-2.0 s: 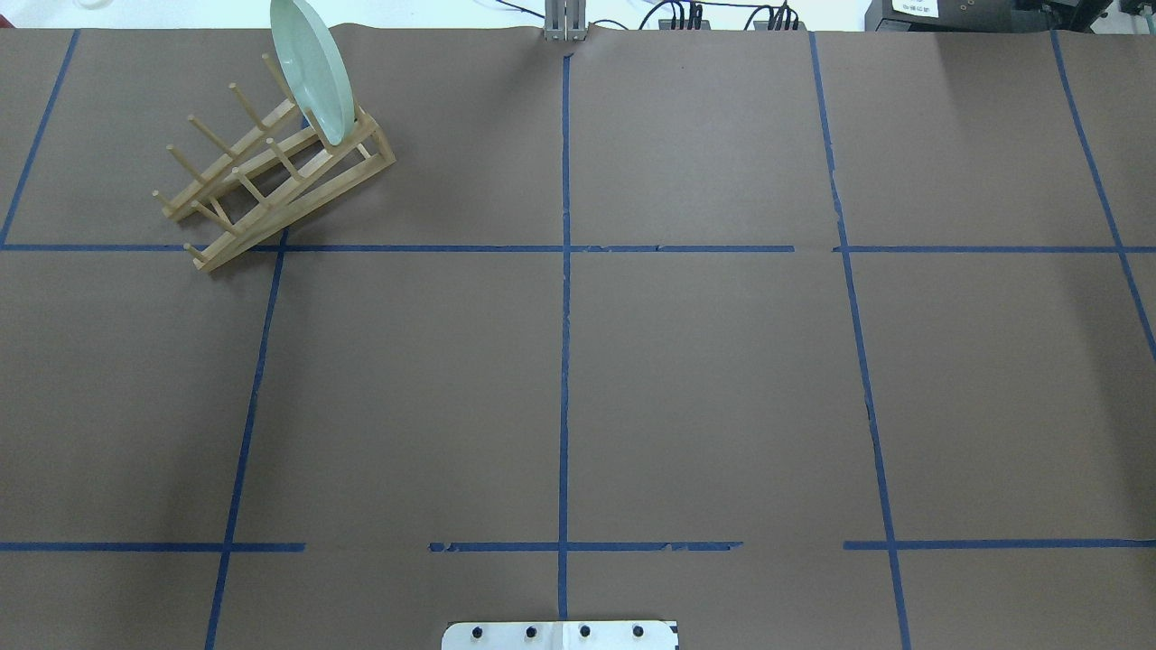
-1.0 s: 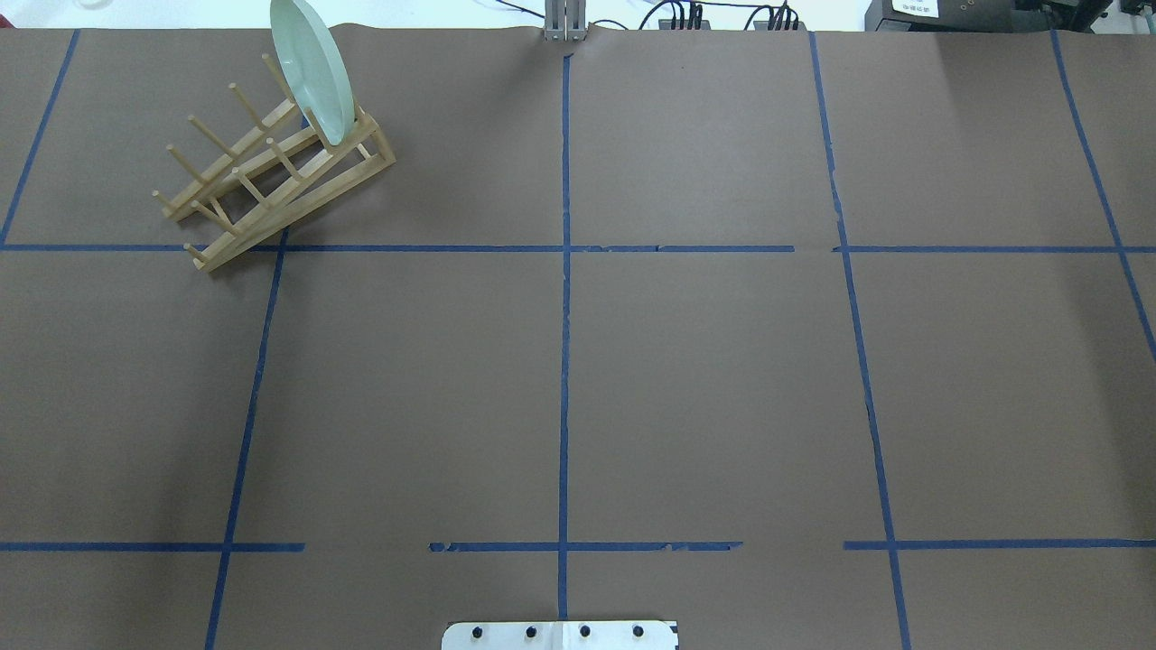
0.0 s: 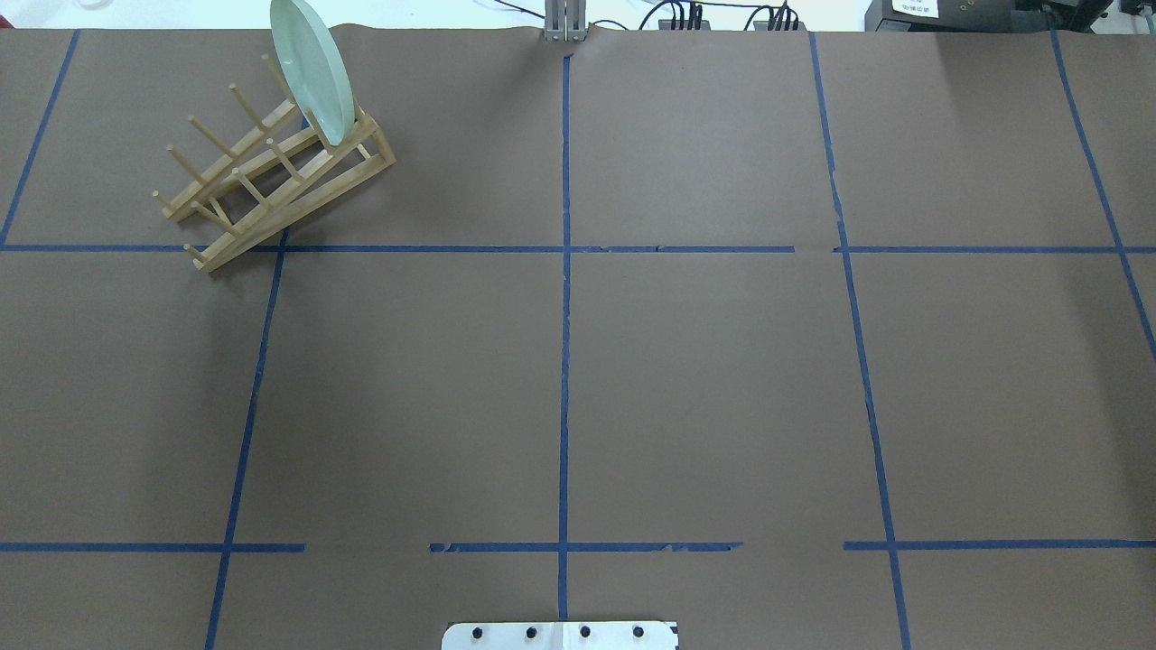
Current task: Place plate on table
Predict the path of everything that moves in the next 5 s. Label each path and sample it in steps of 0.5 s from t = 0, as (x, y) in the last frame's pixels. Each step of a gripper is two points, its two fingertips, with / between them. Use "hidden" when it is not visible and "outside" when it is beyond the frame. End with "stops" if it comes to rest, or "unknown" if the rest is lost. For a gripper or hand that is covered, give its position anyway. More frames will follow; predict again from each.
pale green plate: (312, 67) (312, 67) (312, 67) (312, 67) (312, 67) (312, 63) (311, 58) (319, 21) (340, 27) (392, 190) (394, 327)
robot's left gripper: outside (80, 52)/outside (178, 25)/outside (243, 34)/outside (273, 31)/outside (296, 24)/outside (305, 2)/outside outside outside (418, 118)/(419, 117) (449, 284)/(451, 283)

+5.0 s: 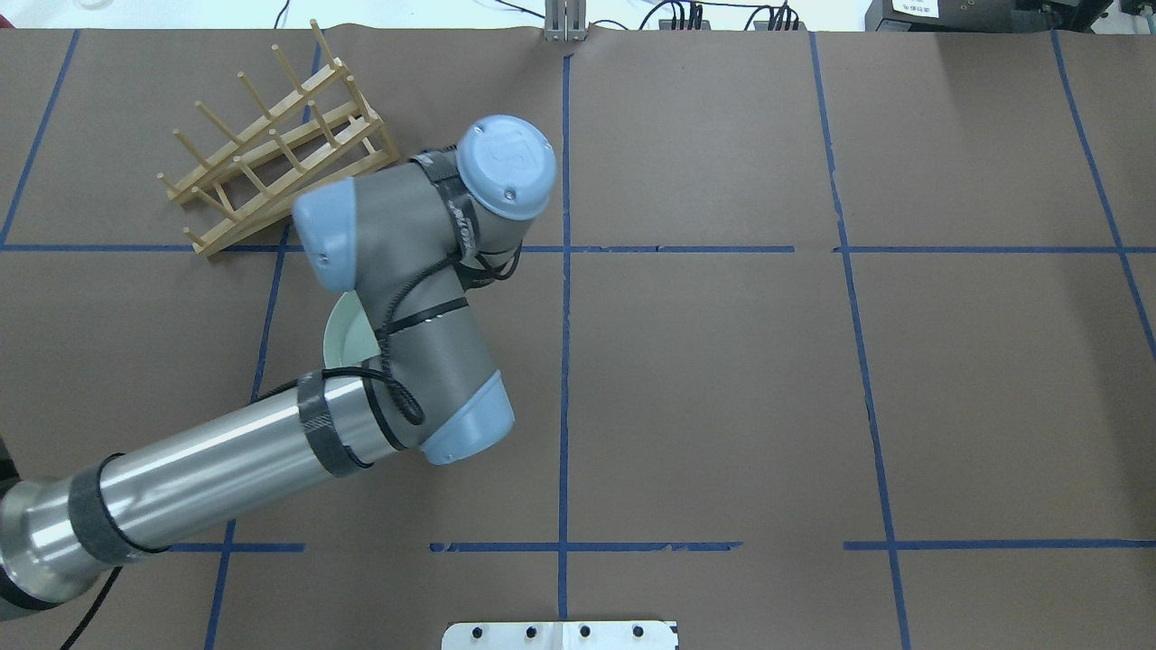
pale green plate: (394, 339) (405, 374) (415, 406) stops
robot's left gripper: (450, 294)/(452, 293) (465, 348)/(467, 347) (470, 371)/(474, 370) (431, 298)/(485, 285) (203, 78)/(292, 77) outside outside outside outside outside outside

